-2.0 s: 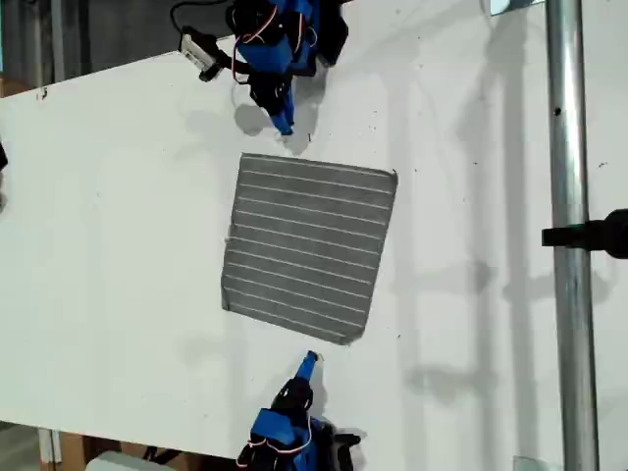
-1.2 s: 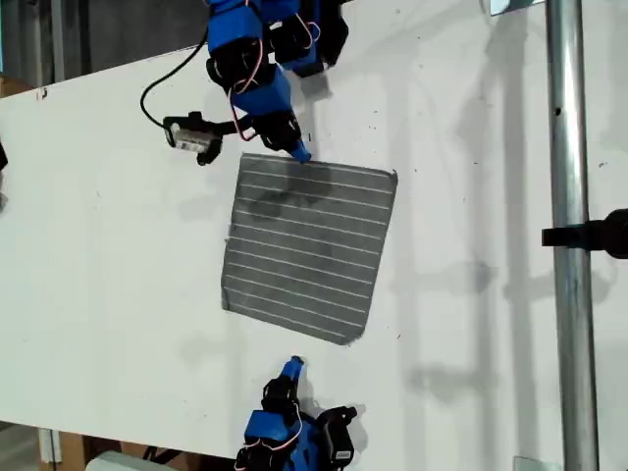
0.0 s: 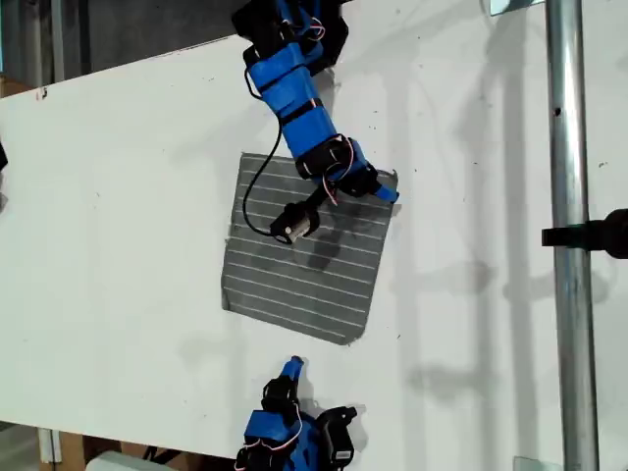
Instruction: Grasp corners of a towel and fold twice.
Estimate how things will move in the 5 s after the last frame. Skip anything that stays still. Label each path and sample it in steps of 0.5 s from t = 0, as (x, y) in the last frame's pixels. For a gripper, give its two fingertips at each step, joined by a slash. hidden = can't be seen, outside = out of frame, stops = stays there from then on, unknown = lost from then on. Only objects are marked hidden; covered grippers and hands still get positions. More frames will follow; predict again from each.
gray striped towel: (305, 244) (305, 244) (305, 244) (305, 244) (305, 244) (305, 244) (305, 244) (299, 247) (332, 256) (310, 247) (292, 240)
robot's left gripper: (298, 355)/(298, 355) (298, 355)/(298, 355) (298, 355)/(298, 355) (286, 354)/(286, 354) (314, 325)/(305, 328) (327, 329)/(297, 337) (331, 330)/(307, 339) (336, 341)/(334, 341) (351, 348)/(351, 349) (292, 324)/(291, 325) (238, 289)/(238, 289)
robot's right gripper: (364, 177)/(339, 155) (368, 172)/(349, 155) (368, 181)/(367, 181) (367, 182)/(367, 181) (367, 183)/(367, 183) (368, 183)/(367, 183) (369, 183)/(369, 182) (367, 182)/(367, 182) (413, 193)/(413, 193) (343, 180)/(343, 180) (276, 161)/(276, 161)

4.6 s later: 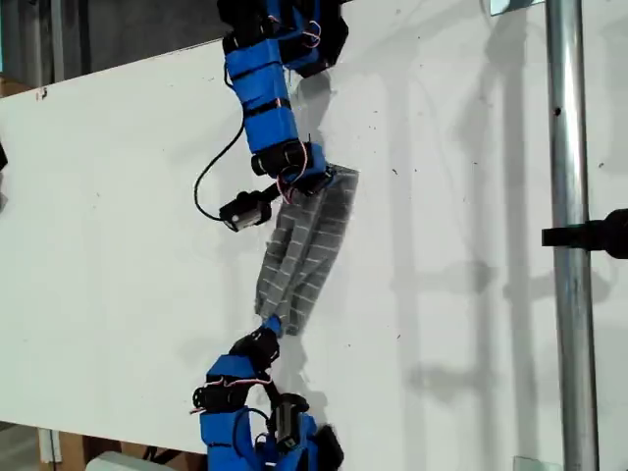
gray striped towel: (306, 245) (289, 238) (271, 232) (273, 235) (272, 235) (272, 235) (272, 235) (273, 228) (280, 188) (270, 178) (276, 190)
robot's left gripper: (280, 320)/(279, 320) (223, 283)/(223, 283) (233, 284)/(232, 284) (255, 296)/(254, 296) (234, 309)/(225, 322) (270, 340)/(266, 343) (314, 347)/(311, 347) stops
robot's right gripper: (328, 172)/(328, 172) (259, 161)/(259, 160) (267, 157)/(267, 157) (293, 171)/(293, 171) (270, 143)/(269, 128) (308, 113)/(310, 77) (300, 143)/(307, 103) (273, 170)/(276, 147) (279, 116)/(279, 116) (245, 136)/(246, 136) (252, 161)/(252, 160)

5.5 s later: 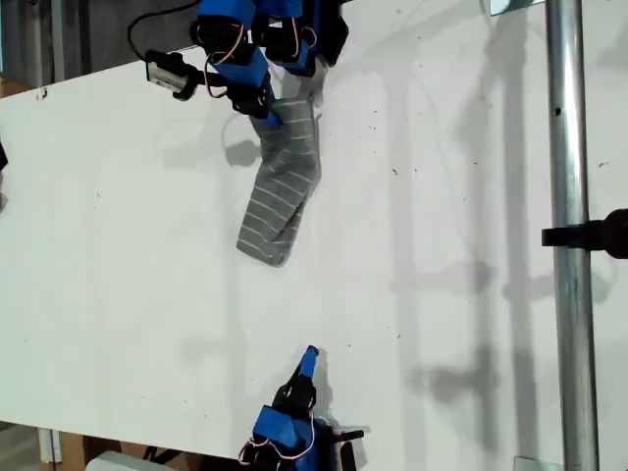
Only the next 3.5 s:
gray striped towel: (282, 181) (288, 178) (287, 181) (284, 184) (284, 170) (267, 196) (263, 213) (265, 215)
robot's right gripper: (273, 124)/(273, 123) (303, 105)/(304, 77) (313, 121)/(312, 96) (299, 132)/(299, 130) (280, 145)/(280, 144) (260, 175)/(260, 174) (211, 211)/(217, 205) (251, 182)/(254, 175)

